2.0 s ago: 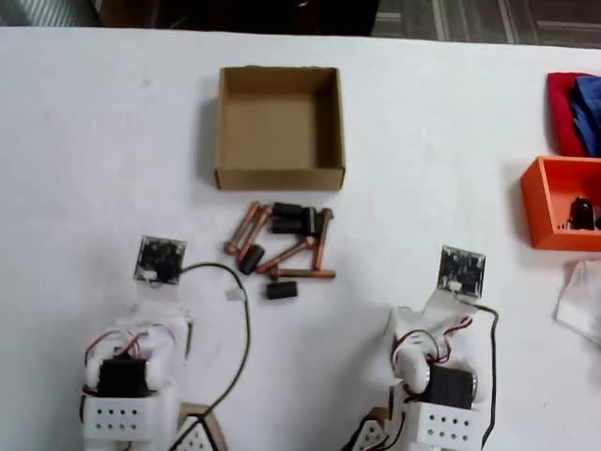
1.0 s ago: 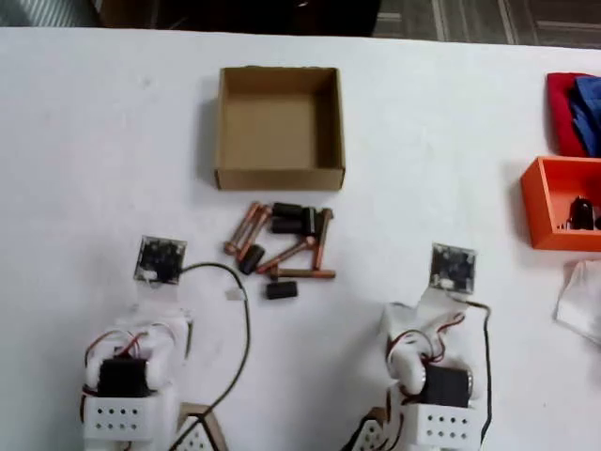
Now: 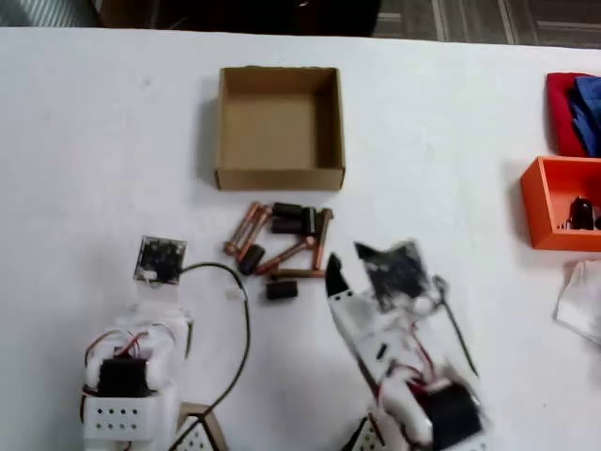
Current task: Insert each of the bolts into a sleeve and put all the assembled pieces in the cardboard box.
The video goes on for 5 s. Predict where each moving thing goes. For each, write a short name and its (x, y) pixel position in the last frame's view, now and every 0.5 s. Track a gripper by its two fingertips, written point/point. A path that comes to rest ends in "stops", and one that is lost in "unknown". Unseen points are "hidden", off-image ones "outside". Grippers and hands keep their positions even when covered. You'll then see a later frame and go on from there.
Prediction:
left gripper: (158, 324)/(169, 325) (158, 324)/(169, 325) (158, 324)/(169, 325) (158, 324)/(169, 325) (158, 324)/(169, 325) (158, 324)/(170, 325) (162, 325)/(173, 326) (163, 325)/(175, 327) (96, 332)/(107, 328) (42, 347)/(51, 338) (43, 345)/(53, 338)
right gripper: (333, 254)/(356, 243) (315, 259)/(338, 246) (297, 264)/(321, 248) (282, 285)/(295, 263) (271, 298)/(277, 272) (269, 295)/(275, 269) (275, 296)/(285, 271) (280, 296)/(293, 271) (292, 284)/(307, 260) (280, 295)/(291, 270) (280, 298)/(286, 272)

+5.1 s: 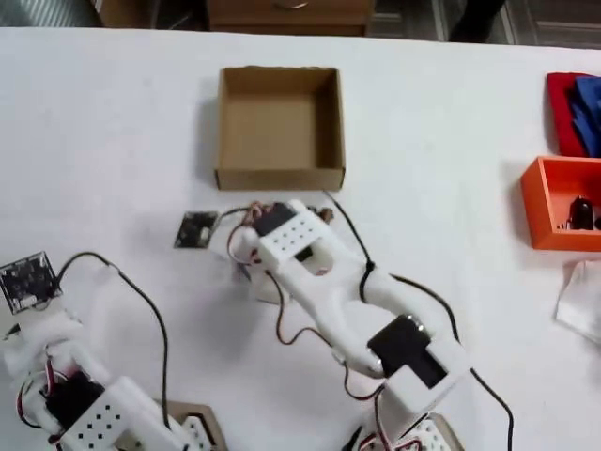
black sleeve: hidden hidden hidden hidden hidden hidden hidden (278, 313) (273, 313) (273, 313) (266, 319)
copper bolt: (301, 273) hidden hidden hidden hidden hidden hidden (341, 316) stops
right gripper: (280, 299)/(285, 272) (281, 300)/(287, 274) (283, 300)/(289, 275) (286, 304)/(293, 278) (291, 310)/(299, 283) (293, 309)/(303, 284) (289, 301)/(303, 277) (286, 292)/(303, 271) (283, 293)/(300, 271) (281, 303)/(295, 278) (269, 318)/(284, 292)

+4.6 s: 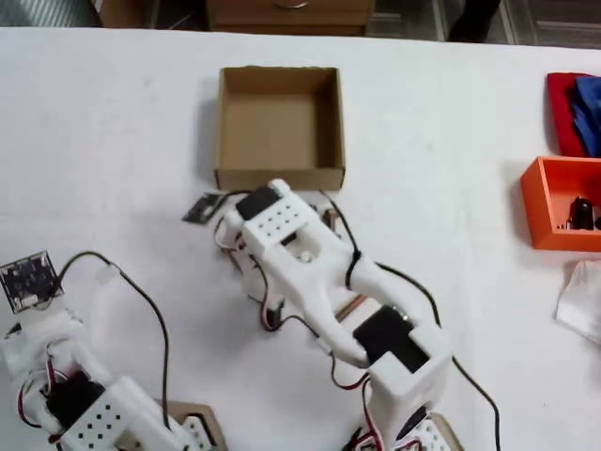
black sleeve: (273, 313) (264, 320) (260, 325) (268, 319) (276, 306) (275, 299) (274, 292) (276, 293) (281, 290) hidden (397, 231)
copper bolt: hidden hidden hidden (285, 285) hidden hidden (292, 270) stops
left gripper: (43, 345)/(54, 338) (43, 345)/(54, 338) (43, 345)/(54, 338) (43, 345)/(54, 338) (43, 345)/(54, 338) (43, 345)/(54, 338) (43, 345)/(54, 338) (43, 345)/(54, 338) (43, 345)/(54, 338) (45, 342)/(56, 336) (107, 303)/(121, 306)
right gripper: (281, 305)/(294, 280) (266, 321)/(281, 295) (257, 331)/(274, 307) (263, 325)/(281, 305) (271, 311)/(288, 294) (270, 305)/(286, 288) (269, 299)/(285, 283) (271, 301)/(285, 287) (276, 298)/(290, 284) (267, 242)/(281, 228) (390, 238)/(408, 233)

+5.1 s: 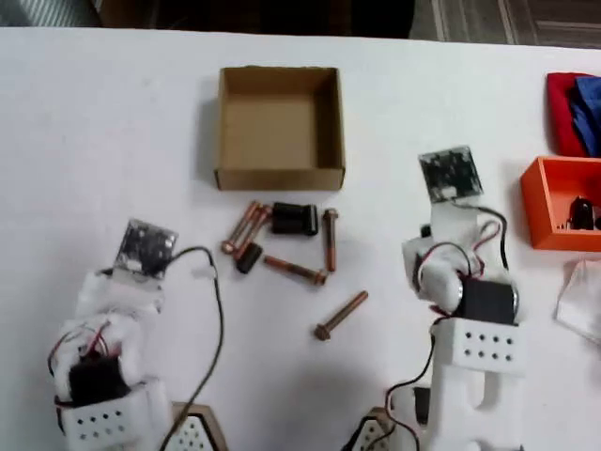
black sleeve: (426, 235) (479, 229) hidden hidden hidden hidden hidden hidden (535, 264) (521, 257) (511, 252)
copper bolt: (341, 316) (341, 316) (341, 316) (341, 316) (341, 316) (341, 311) (332, 307) hidden (161, 269) hidden hidden
left gripper: (118, 296)/(132, 300) (185, 231)/(199, 250) (234, 253)/(249, 276) (282, 275)/(298, 301) (331, 297)/(347, 327) (333, 303)/(343, 322) (325, 303)/(333, 314) (289, 257)/(296, 269) (193, 252)/(198, 263) (136, 275)/(140, 286) (135, 267)/(138, 278)
right gripper: (419, 241)/(437, 238) (469, 233)/(487, 237) (494, 253)/(511, 260) (519, 274)/(535, 283) (544, 294)/(559, 306) (550, 293)/(565, 305) (551, 292)/(566, 304) (551, 292)/(566, 304) (535, 276)/(552, 286) (510, 259)/(529, 266) (501, 255)/(519, 260)

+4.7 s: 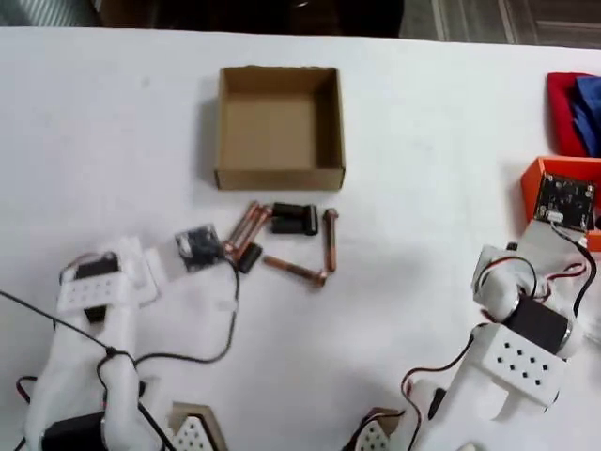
black sleeve: (511, 252) (511, 252) (511, 252) (509, 250) (501, 243) (487, 228) (475, 216) (475, 216) (456, 215) (428, 213) (427, 211)
left gripper: (132, 279)/(136, 290) (137, 259)/(139, 270) (141, 239)/(141, 251) (143, 228)/(162, 225) (141, 230)/(199, 197) (143, 236)/(187, 203) (143, 240)/(174, 206) (136, 233)/(165, 211) (138, 228)/(162, 226) (144, 230)/(165, 238) (149, 230)/(167, 236)
right gripper: (501, 255)/(519, 260) (501, 255)/(519, 260) (501, 255)/(519, 260) (498, 253)/(517, 258) (491, 247)/(510, 251) (476, 232)/(496, 235) (465, 221)/(485, 222) (465, 221)/(485, 222) (446, 220)/(467, 219) (418, 218)/(438, 215) (417, 217)/(438, 213)

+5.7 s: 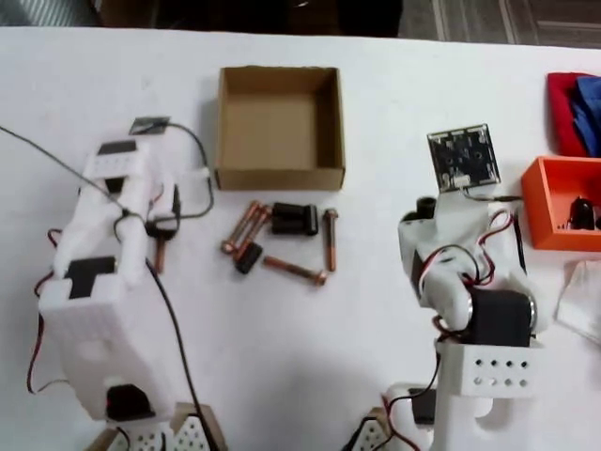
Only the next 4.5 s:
black sleeve: (426, 209) (360, 179) (301, 163) (306, 169) (307, 147) (296, 133) (285, 135) (285, 135) hidden hidden
copper bolt: (161, 242) (129, 176) (123, 126) (133, 127) (158, 127) (220, 80) (238, 74) (256, 75) (269, 83) (275, 101)
left gripper: (156, 231)/(169, 233) (123, 164)/(136, 164) (116, 115)/(132, 114) (126, 118)/(146, 117) (150, 117)/(176, 117) (211, 68)/(238, 69) (231, 63)/(259, 64) (249, 64)/(274, 66) (262, 72)/(285, 76) (267, 89)/(290, 94)
right gripper: (416, 215)/(437, 210) (351, 187)/(371, 180) (290, 169)/(312, 161) (294, 171)/(318, 165) (294, 146)/(319, 141) (282, 133)/(307, 128) (272, 135)/(297, 129) (272, 135)/(297, 130) (275, 140)/(299, 133) (275, 140)/(299, 133)

